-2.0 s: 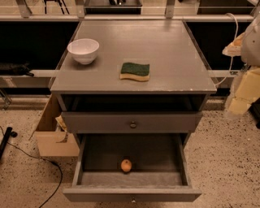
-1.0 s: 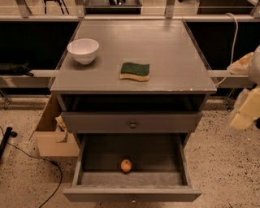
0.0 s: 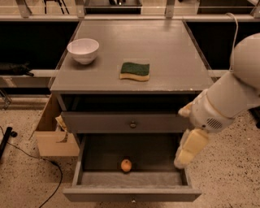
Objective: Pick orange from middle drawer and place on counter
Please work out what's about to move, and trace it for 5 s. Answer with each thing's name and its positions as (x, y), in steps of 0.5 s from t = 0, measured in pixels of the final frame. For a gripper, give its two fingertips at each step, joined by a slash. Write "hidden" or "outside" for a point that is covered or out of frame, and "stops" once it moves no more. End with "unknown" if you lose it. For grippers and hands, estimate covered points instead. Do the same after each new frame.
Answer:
robot gripper: (178, 166)/(179, 113) (172, 174)/(174, 124) (166, 182)/(170, 135) (161, 185)/(166, 143) (157, 183)/(164, 144) (151, 180)/(160, 141) (139, 171)/(151, 134) (135, 167)/(151, 132) (134, 170)/(148, 136) (135, 169)/(149, 138) (135, 169)/(149, 140)

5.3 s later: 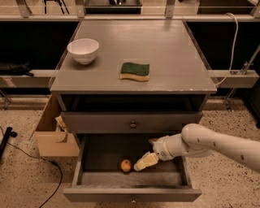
robot gripper: (135, 168)/(149, 141) (132, 170)/(147, 143) (129, 173)/(144, 146) (128, 175)/(142, 148) (128, 178)/(143, 151) (128, 181)/(144, 154) (126, 173)/(144, 148) (126, 174)/(142, 149) (124, 179)/(138, 154) (121, 180)/(136, 156) (118, 182)/(134, 158)

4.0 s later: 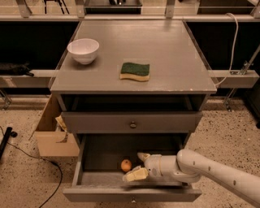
robot gripper: (124, 179)/(138, 154) (121, 180)/(136, 156) (118, 182)/(134, 158) (116, 181)/(132, 159) (116, 180)/(132, 159) (115, 182)/(129, 156) (114, 180)/(128, 154) (114, 176)/(128, 152) (114, 175)/(128, 151) (115, 169)/(123, 155) (116, 164)/(119, 159)

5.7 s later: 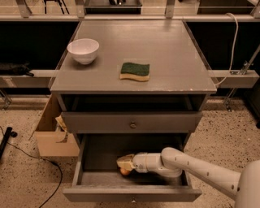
robot gripper: (117, 162)/(118, 160) (117, 163)/(118, 160) (117, 163)/(118, 160) (115, 172)/(126, 153) (114, 176)/(128, 152) (113, 178)/(128, 153) (113, 179)/(128, 154) (114, 175)/(126, 156) (115, 171)/(124, 158) (114, 172)/(120, 163) (115, 170)/(120, 162)

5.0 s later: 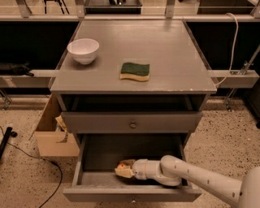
orange: (123, 169) (123, 166) (123, 160) (126, 161) (140, 163) (154, 164) (163, 164) (161, 159) (168, 154) (178, 154) (186, 156)
robot gripper: (115, 170)/(120, 162) (116, 168)/(120, 160) (116, 162)/(121, 155) (118, 163)/(123, 155) (132, 165)/(137, 156) (146, 166)/(151, 157) (154, 167)/(160, 156) (152, 161)/(158, 151) (158, 157)/(165, 145) (167, 157)/(174, 143) (175, 160)/(182, 146)

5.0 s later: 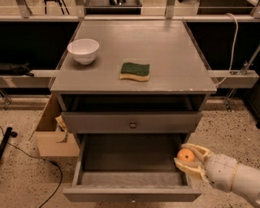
orange: (186, 156) (185, 139) (187, 119) (192, 100) (193, 98) (185, 86) (171, 69) (170, 68) (169, 64) (169, 60) (171, 54)
robot gripper: (175, 160)/(182, 146) (173, 142)/(181, 128) (175, 122)/(184, 108) (180, 104)/(189, 89) (180, 102)/(189, 87) (172, 90)/(181, 76) (159, 72)/(169, 60) (159, 71)/(169, 59) (157, 67)/(167, 55) (157, 62)/(167, 51) (160, 56)/(170, 46)

